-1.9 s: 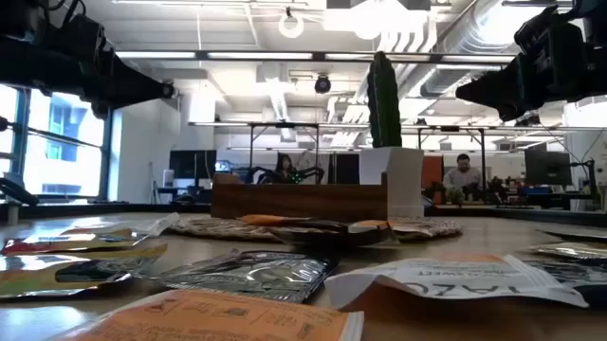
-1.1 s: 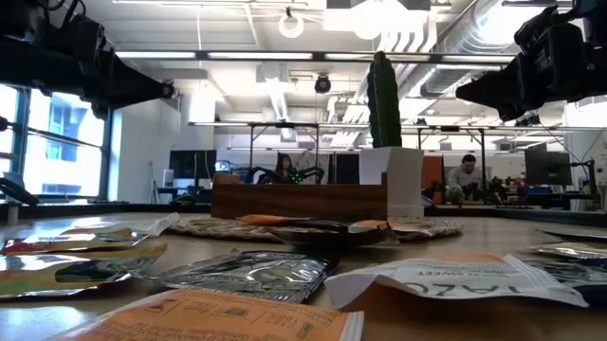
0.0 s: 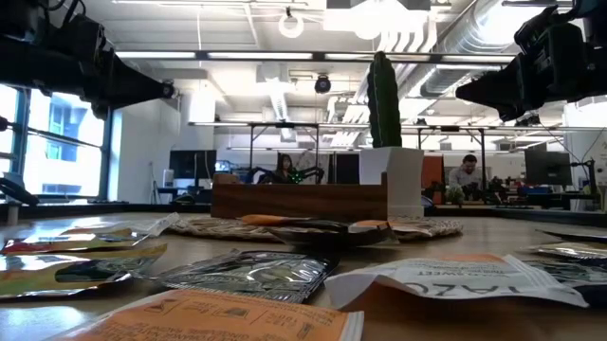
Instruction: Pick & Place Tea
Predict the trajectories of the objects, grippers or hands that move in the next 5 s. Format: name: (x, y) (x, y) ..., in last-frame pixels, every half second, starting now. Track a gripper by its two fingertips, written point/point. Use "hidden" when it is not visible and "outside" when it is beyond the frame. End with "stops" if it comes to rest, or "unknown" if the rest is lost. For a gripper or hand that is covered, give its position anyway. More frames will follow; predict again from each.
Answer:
white and orange Tazo tea bag: (136, 226) (136, 226) (136, 226) (136, 226) (136, 226) (136, 226) (136, 226) (136, 226) (129, 227) (118, 229) (106, 231)
robot's left gripper: (164, 92)/(164, 86) (164, 92)/(164, 86) (164, 92)/(164, 86) (164, 91)/(164, 86) (164, 89)/(163, 83) (186, 81)/(184, 71) (179, 180)/(166, 172) (182, 222)/(170, 214) (175, 221)/(159, 209) (159, 223)/(156, 221) (187, 200)/(187, 200)

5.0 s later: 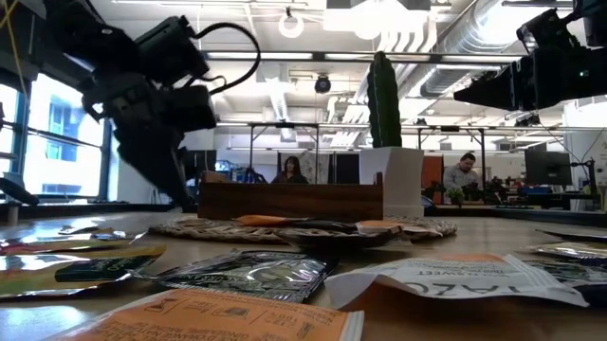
white and orange Tazo tea bag: (106, 231) (113, 229) (120, 226) (137, 223) (192, 188) (224, 105) (211, 97) (242, 126) (263, 157) (265, 184) (264, 190)
white and orange Tazo tea bag: (271, 221) (271, 221) (271, 221) (283, 220) stops
shiny purple foil tea packet: (336, 240) (336, 240) (336, 240) (322, 240) (307, 243) stops
black tea packet: (318, 225) (318, 225) (318, 225) (329, 225) (337, 225) stops
robot's left gripper: (187, 200)/(187, 200) (190, 177)/(185, 173) (158, 220)/(123, 215) (162, 229)/(159, 230) (217, 177)/(217, 177) (250, 96)/(251, 96) (207, 85)/(207, 85) (246, 117)/(247, 117) (263, 149)/(264, 149) (254, 161)/(261, 156) (264, 142)/(270, 139)
robot's right gripper: (454, 97)/(454, 97) (454, 97)/(454, 97) (454, 97)/(454, 97) (454, 97)/(454, 97) (454, 97)/(454, 97) (453, 93)/(453, 93) (452, 74)/(452, 75) (453, 57)/(453, 58) (452, 58)/(452, 58) (452, 58)/(452, 58) (453, 53)/(453, 53)

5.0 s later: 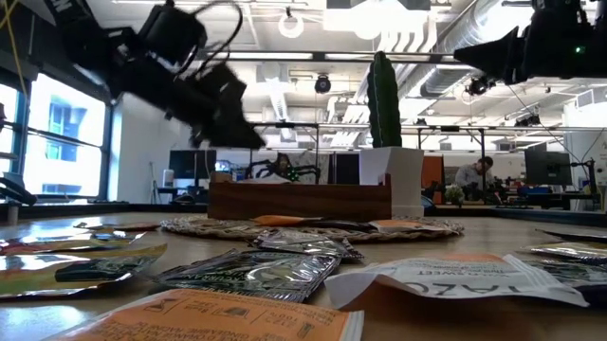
white and orange Tazo tea bag: (264, 190) (264, 190) (264, 190) (264, 190) (264, 190) (261, 187) (260, 180) (261, 171) (260, 170) (254, 181) (251, 188)
robot's left gripper: (264, 142)/(270, 139) (265, 122)/(271, 120) (229, 93)/(234, 88) (218, 93)/(224, 89) (219, 93)/(224, 89) (220, 91)/(226, 87) (220, 91)/(226, 87) (228, 82)/(233, 78) (228, 82)/(234, 78) (229, 81)/(234, 77) (219, 95)/(225, 90)
robot's right gripper: (453, 53)/(453, 53) (435, 21)/(432, 31) (319, 82)/(324, 91) (283, 161)/(290, 171) (273, 171)/(279, 182) (271, 172)/(273, 176) (269, 135)/(269, 135) (265, 128)/(265, 128) (264, 156)/(264, 156) (256, 159)/(255, 157) (288, 91)/(285, 92)

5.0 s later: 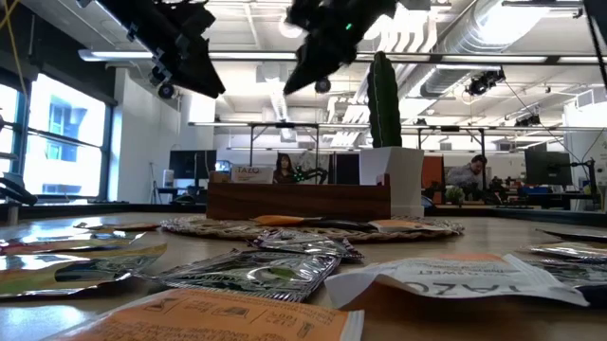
white and orange Tazo tea bag: (408, 225) (408, 225) (408, 225) (408, 225) (408, 225) (410, 226) (355, 135) (300, 103) (248, 157) (249, 178) (251, 185)
robot's left gripper: (219, 95)/(225, 90) (221, 79)/(225, 68) (187, 61)/(192, 52) (172, 102)/(180, 95) stops
robot's right gripper: (288, 91)/(285, 92) (331, 101)/(329, 106) (364, 145)/(360, 149) (426, 173)/(407, 173) (448, 245)/(413, 225) (440, 249)/(422, 238) (402, 160)/(400, 160) (315, 76)/(315, 77) (253, 144)/(253, 144) (256, 163)/(256, 163) (255, 161)/(258, 163)

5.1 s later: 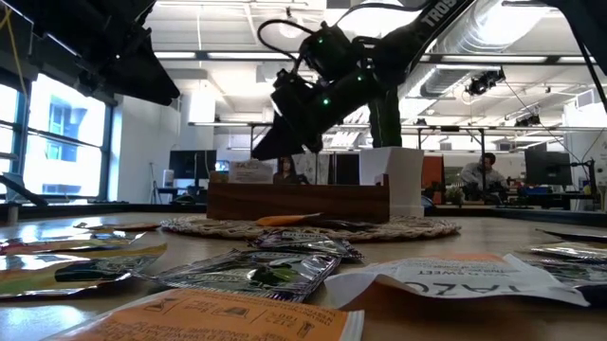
black tea packet: (339, 224) (339, 224) (339, 224) (339, 224) (336, 224) (322, 224) (320, 225) stops
robot's left gripper: (173, 100)/(180, 93) (172, 103)/(179, 95) (189, 114)/(197, 103) (195, 138)/(206, 126) (194, 154)/(205, 143) (193, 155)/(204, 144) (193, 154)/(205, 143) (207, 146)/(218, 135) (219, 160)/(231, 150) (220, 174)/(232, 165) (231, 213)/(244, 207)
robot's right gripper: (252, 154)/(256, 157) (292, 119)/(289, 124) (313, 194)/(306, 191) (318, 207)/(307, 197) (315, 225)/(302, 214) (302, 223)/(296, 217) (299, 220)/(298, 220) (298, 218)/(297, 218) (301, 212)/(300, 211) (300, 208)/(296, 202) (300, 222)/(287, 207)

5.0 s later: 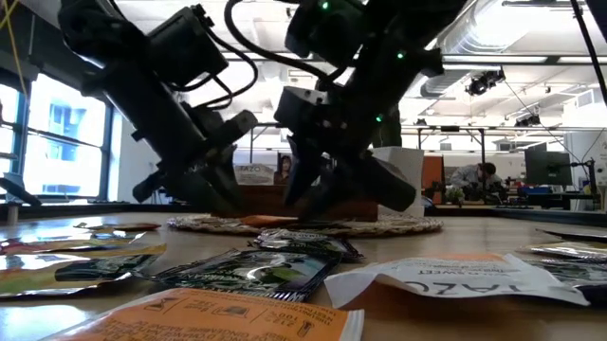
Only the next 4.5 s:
white and orange Tazo tea bag: (278, 221) (269, 220) (266, 220) (268, 217) (275, 211) (287, 187) (300, 137) (303, 117) (302, 117) (288, 119)
robot's left gripper: (231, 213)/(244, 207) (229, 220)/(242, 213) (239, 215)/(251, 206) (243, 213)/(254, 204) (249, 208)/(250, 207) (278, 164)/(278, 164) (279, 112)/(279, 112) (276, 113)/(276, 113) (274, 113)/(278, 113) (243, 94)/(256, 93)
robot's right gripper: (300, 222)/(287, 207) (279, 216)/(271, 205) (283, 218)/(276, 210) (289, 222)/(280, 213) (294, 216)/(286, 207) (312, 141)/(309, 141) (318, 110)/(315, 120) (308, 97)/(305, 105) (306, 104)/(305, 105) (293, 107)/(293, 107)

